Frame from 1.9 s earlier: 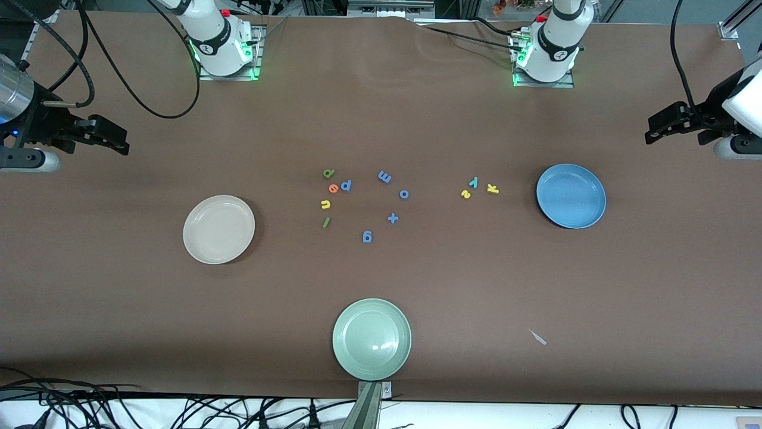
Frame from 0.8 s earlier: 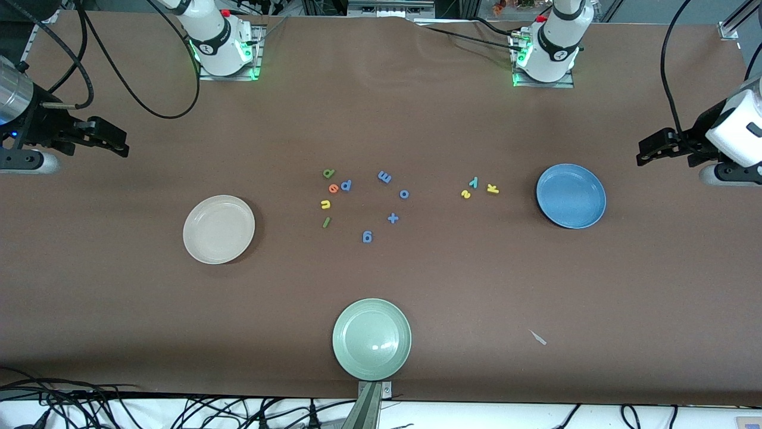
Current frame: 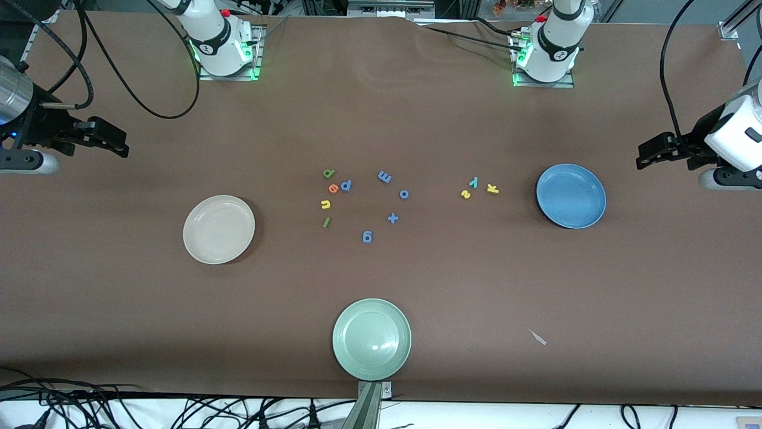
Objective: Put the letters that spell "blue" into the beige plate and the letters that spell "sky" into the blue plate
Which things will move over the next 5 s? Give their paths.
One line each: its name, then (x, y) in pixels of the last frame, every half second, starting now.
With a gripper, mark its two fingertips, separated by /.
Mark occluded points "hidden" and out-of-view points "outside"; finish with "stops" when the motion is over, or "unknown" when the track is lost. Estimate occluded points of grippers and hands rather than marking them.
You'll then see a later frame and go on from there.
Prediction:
robot's left gripper: (639, 164)/(687, 165) (636, 167)/(683, 168) (632, 170)/(679, 171) (636, 172)/(682, 172) (637, 171)/(683, 172) (634, 168)/(681, 169) (634, 168)/(681, 169) (634, 168)/(681, 169) (633, 167)/(680, 168) (598, 175)/(641, 175) (561, 202)/(599, 197)

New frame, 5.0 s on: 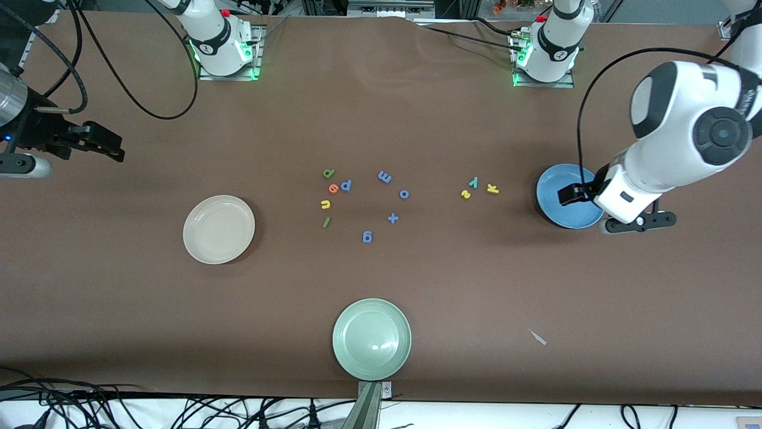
green letter l: (326, 222) (326, 222) (326, 222) (326, 222) (326, 222) (326, 222) (326, 222) hidden hidden (230, 224) (230, 224)
yellow letter k: (493, 188) (493, 188) (493, 188) hidden hidden hidden hidden hidden hidden (561, 199) (561, 199)
robot's left gripper: (563, 201)/(601, 196) (526, 209)/(557, 198) (498, 199)/(524, 191) (483, 195)/(506, 190) (482, 194)/(502, 190) (485, 193)/(499, 190) (485, 191)/(495, 189) (487, 192)/(497, 191) (518, 195)/(529, 193) (560, 198)/(571, 197) (555, 197)/(576, 195)
robot's right gripper: (73, 156)/(122, 158) (102, 177)/(147, 179) (201, 198)/(239, 199) (282, 204)/(314, 211) (303, 216)/(332, 224) (312, 217)/(339, 226) (317, 222)/(334, 228) (322, 226)/(325, 227) (258, 235)/(261, 235) (223, 230)/(227, 231) (233, 221)/(248, 223)

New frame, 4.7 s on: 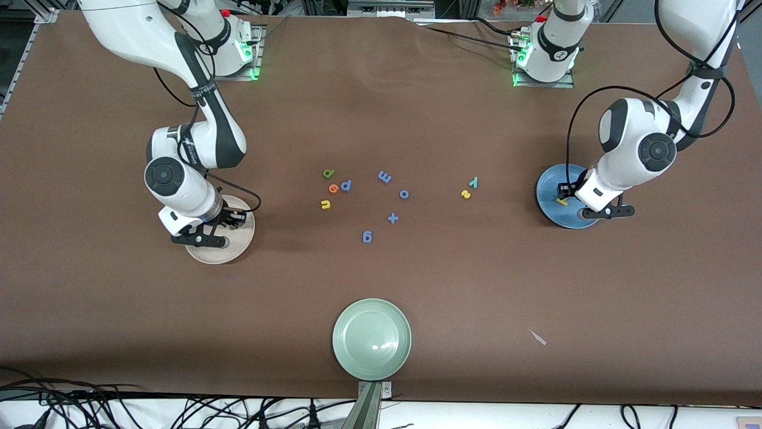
yellow letter u: (325, 204) (325, 204) (325, 204) (325, 204) (323, 205) (317, 207) hidden hidden (237, 223) stops
robot's left gripper: (562, 197)/(576, 196) (534, 195)/(555, 193) (499, 185)/(519, 185) (471, 173)/(491, 177) (466, 174)/(485, 180) (463, 177)/(480, 182) (465, 179)/(477, 183) (468, 181)/(480, 184) (472, 183)/(479, 185) (495, 193)/(503, 194) (544, 198)/(552, 199)
robot's right gripper: (225, 225)/(234, 226) (258, 215)/(274, 218) (317, 202)/(331, 208) (319, 201)/(335, 208) (320, 205)/(329, 209) (295, 212)/(304, 216) (233, 219)/(244, 220) (230, 216)/(247, 219) (253, 211)/(272, 216) (318, 193)/(335, 201) (328, 188)/(344, 197)

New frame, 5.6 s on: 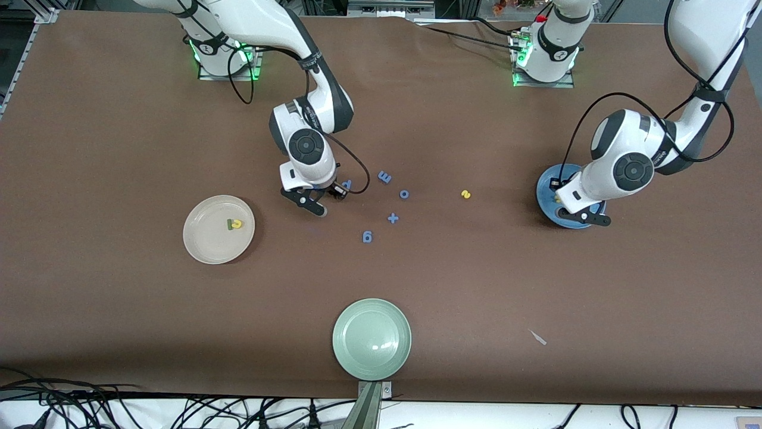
robot's left gripper: (560, 191)/(568, 192) (543, 189)/(564, 193) (506, 199)/(527, 198) (463, 191)/(482, 188) (461, 195)/(479, 186) (459, 203)/(474, 190) (459, 204)/(470, 195) (460, 203)/(467, 196) (466, 202)/(471, 198) (510, 203)/(515, 198) (543, 200)/(548, 196)
robot's right gripper: (319, 187)/(335, 196) (318, 186)/(334, 195) (320, 187)/(336, 196) (322, 188)/(338, 196) (327, 190)/(337, 195) (326, 192)/(334, 196) (279, 198)/(289, 201) (223, 208)/(233, 209) (217, 205)/(235, 207) (254, 195)/(272, 200) (306, 181)/(321, 188)

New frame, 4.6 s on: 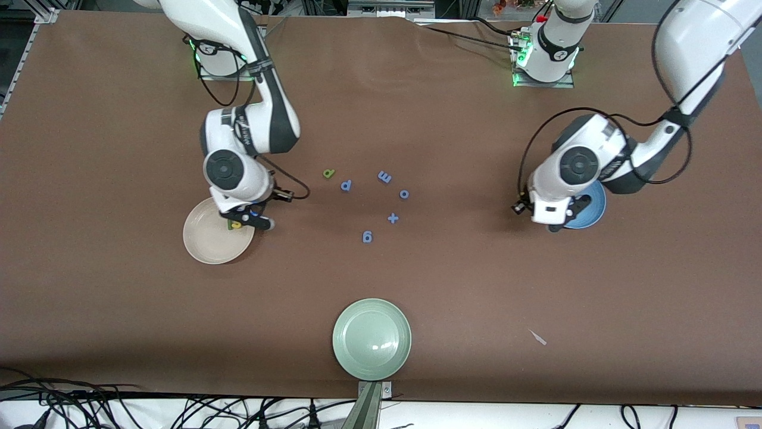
green letter b: (329, 173) hidden hidden hidden hidden hidden hidden hidden hidden (233, 216) (233, 216)
robot's left gripper: (520, 203)/(526, 198) (547, 200)/(553, 196) (580, 198)/(587, 195) (574, 200)/(594, 191) (587, 213)/(611, 199) (633, 228)/(665, 208) (687, 215)/(725, 192) (710, 188)/(750, 168) (708, 165)/(750, 144) (698, 147)/(742, 138) (671, 133)/(724, 129)
robot's right gripper: (265, 192)/(282, 197) (313, 177)/(328, 185) (320, 170)/(336, 179) (319, 169)/(335, 178) (324, 172)/(332, 177) (316, 178)/(324, 182) (237, 204)/(247, 206) (212, 216)/(226, 218) (194, 223)/(225, 226) (188, 220)/(225, 223) (170, 207)/(209, 210)

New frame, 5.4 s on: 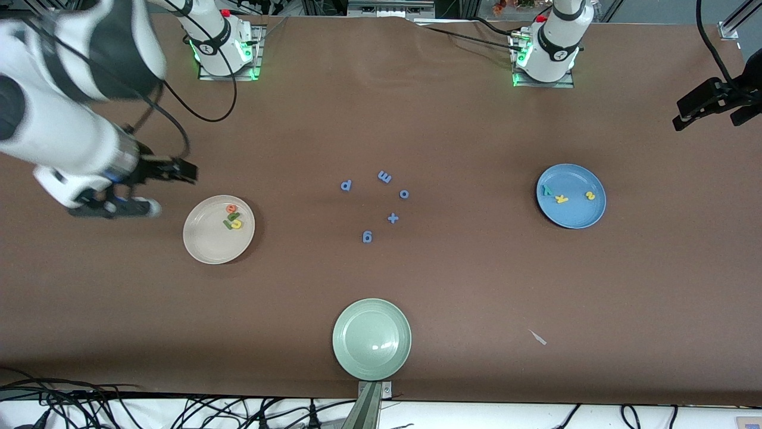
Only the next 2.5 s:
robot's left gripper: (676, 125)/(731, 121) (669, 132)/(722, 128) (659, 135)/(711, 132) (657, 138)/(709, 135) (656, 142)/(708, 140) (652, 143)/(704, 142)
robot's right gripper: (146, 179)/(190, 180) (68, 135)/(118, 133) (76, 143)/(124, 142) (62, 144)/(111, 144) stops

